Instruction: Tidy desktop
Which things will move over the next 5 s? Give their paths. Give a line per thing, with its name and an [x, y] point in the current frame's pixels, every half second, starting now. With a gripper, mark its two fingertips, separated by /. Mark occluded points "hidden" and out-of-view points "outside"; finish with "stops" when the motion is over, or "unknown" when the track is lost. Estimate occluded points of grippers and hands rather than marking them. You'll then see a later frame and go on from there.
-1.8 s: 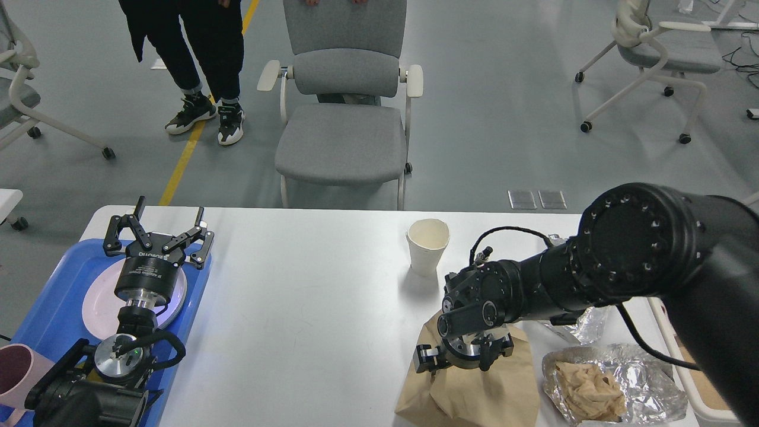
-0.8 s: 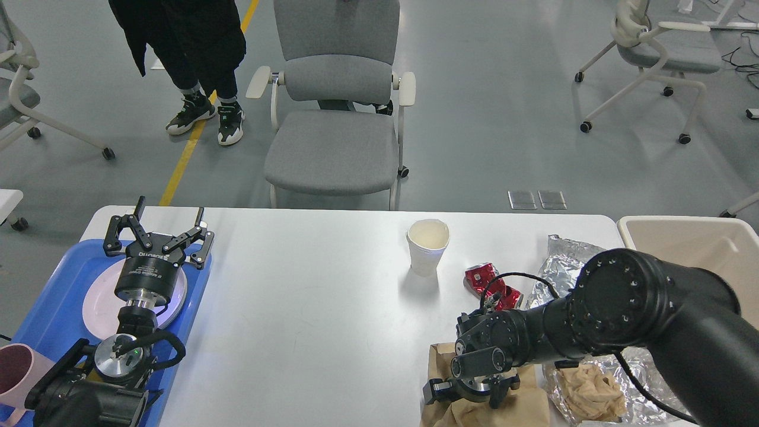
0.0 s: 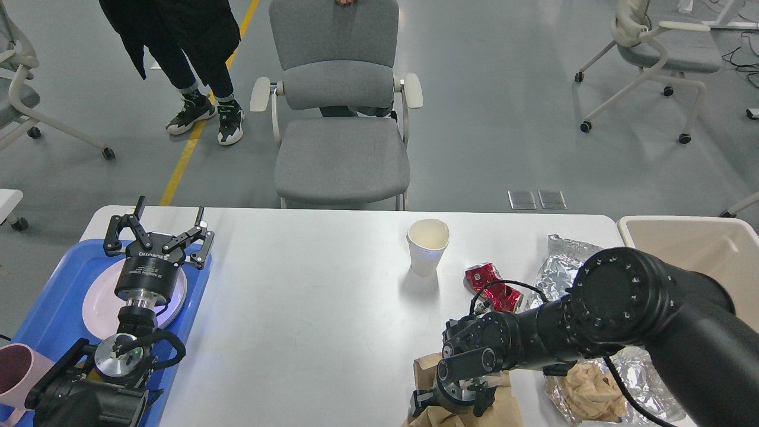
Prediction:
brown paper bag: [466, 400] [494, 380] [611, 328] [689, 290] [729, 292] [725, 323] [719, 331] [710, 339] [696, 348] stops
robot's right gripper: [447, 410]/[447, 410] [472, 366]/[472, 366] [571, 290]/[571, 290] [645, 264]/[645, 264] outside [750, 291]/[750, 291] [739, 310]/[739, 310] [724, 304]/outside [755, 294]/outside [733, 281]/outside [644, 279]/[723, 269]

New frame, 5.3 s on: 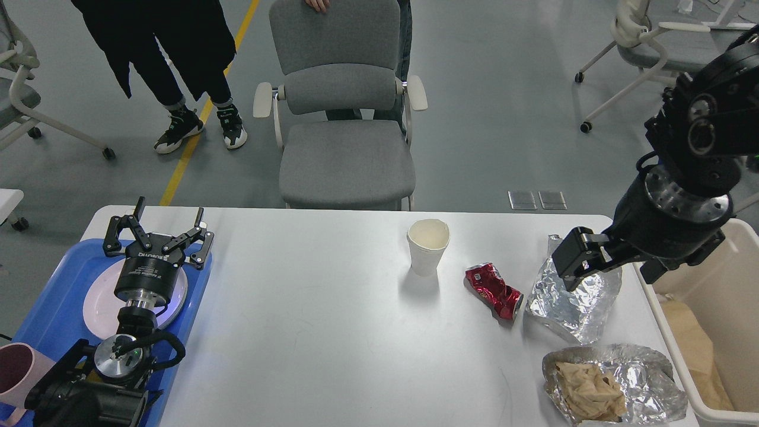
foil wrapper with crumpled brown paper: [613, 384] [613, 384] [613, 384] [614, 385] [615, 390] [602, 394] [611, 391] [663, 352] [724, 296] [743, 291] [751, 326]
robot's right gripper: [566, 284]/[638, 277] [553, 321]/[617, 315] [503, 386]/[554, 377] [503, 391]/[551, 383] [535, 402]/[540, 401] [540, 403]/[540, 403] [540, 400]/[540, 400] [587, 344]/[587, 344] [652, 280]/[652, 280] [707, 254]/[707, 254] [745, 292]/[745, 292]

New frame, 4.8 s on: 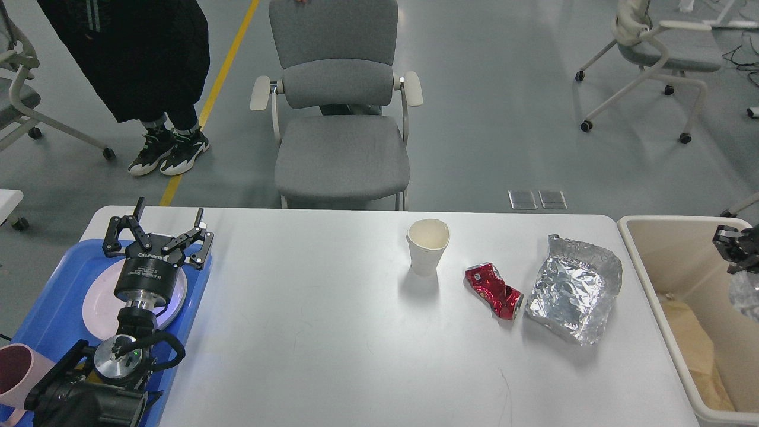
foil wrapper with crumpled brown paper: [752, 293] [751, 361] hidden hidden hidden hidden hidden hidden hidden hidden hidden
robot's right gripper: [735, 270]/[735, 270] [712, 313]/[712, 313] [685, 311]/[738, 335] [687, 305]/[739, 329] [694, 271]/[756, 280] [636, 247]/[708, 231] [574, 272]/[647, 270] [582, 251]/[645, 256] [589, 285]/[639, 298] [594, 303]/[628, 319] [606, 316]/[606, 316]

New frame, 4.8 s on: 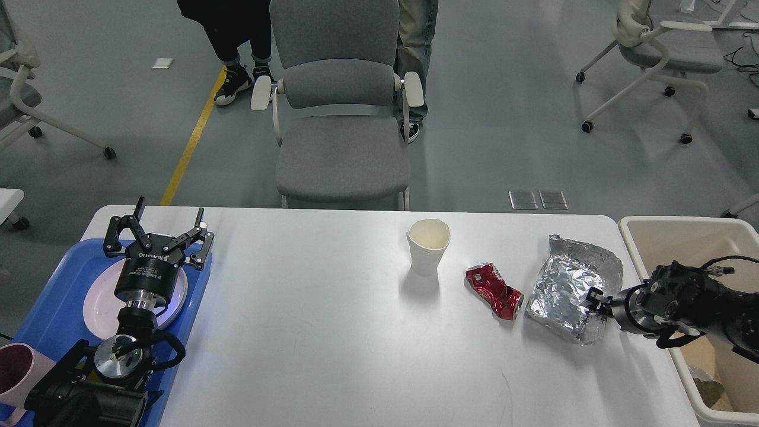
silver foil sheet: [574, 289] [590, 295] [610, 298] [666, 290] [694, 304] [722, 318] [731, 332] [735, 366] [735, 382] stops
grey office chair: [338, 109] [338, 109] [338, 109] [338, 109] [338, 109] [338, 109] [338, 110] [336, 119] [334, 124] [336, 114] [329, 110]
robot's right gripper: [607, 316]/[607, 316] [608, 321]/[608, 321] [639, 321]/[639, 321] [706, 304]/[706, 304] outside outside outside outside [756, 316]/outside [659, 265]/[733, 255] [577, 271]/[653, 268]

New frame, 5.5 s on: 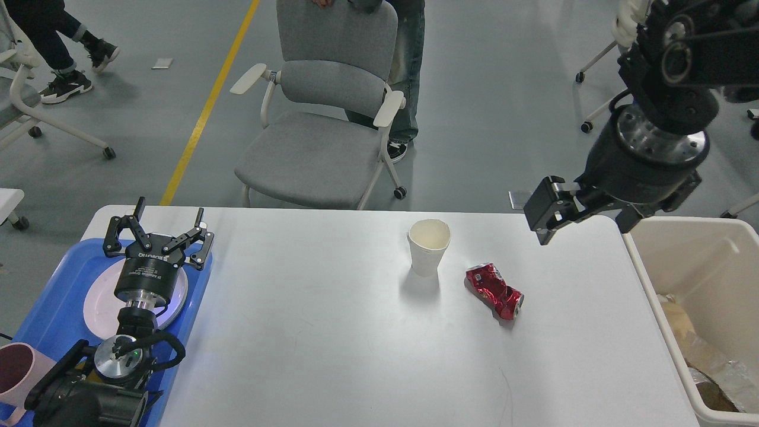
crushed red can: [493, 291] [493, 291] [493, 291] [492, 293] [496, 298] [507, 303] [551, 293] [646, 271] [724, 280] [755, 351] [749, 359]
grey office chair: [323, 107] [323, 101] [324, 101] [325, 103] [325, 102] [326, 101] [324, 102] [322, 104] [324, 103] [325, 106] [338, 115]
robot's right gripper: [528, 232]/[599, 221] [499, 231]/[547, 211] [496, 284]/[536, 268] [491, 304]/[528, 289] [501, 300]/[501, 300] [503, 303]/[503, 303] [531, 294]/[531, 294] [620, 279]/[620, 279] [745, 285]/[745, 285] outside [732, 349]/outside

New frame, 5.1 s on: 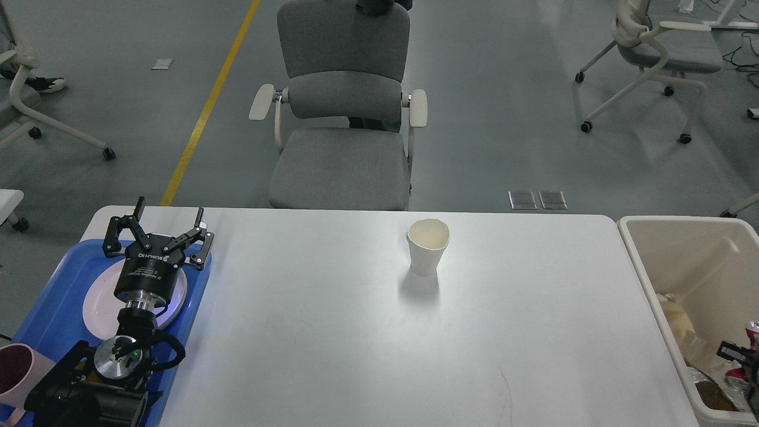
white paper cup: [427, 246] [427, 246] [427, 246] [427, 246] [427, 246] [427, 246] [427, 246] [430, 247] [437, 241] [461, 229] [553, 221]
grey office chair: [340, 117] [346, 130] [351, 140] stops
robot's right gripper: [733, 346]/outside [732, 345]/outside [726, 296]/outside [607, 242]/[676, 230] [534, 219]/[600, 213] [451, 215]/[501, 217] [437, 236]/[479, 239] [451, 240]/[451, 240] [453, 243]/[453, 243] [476, 216]/[476, 216] [602, 213]/[602, 213]

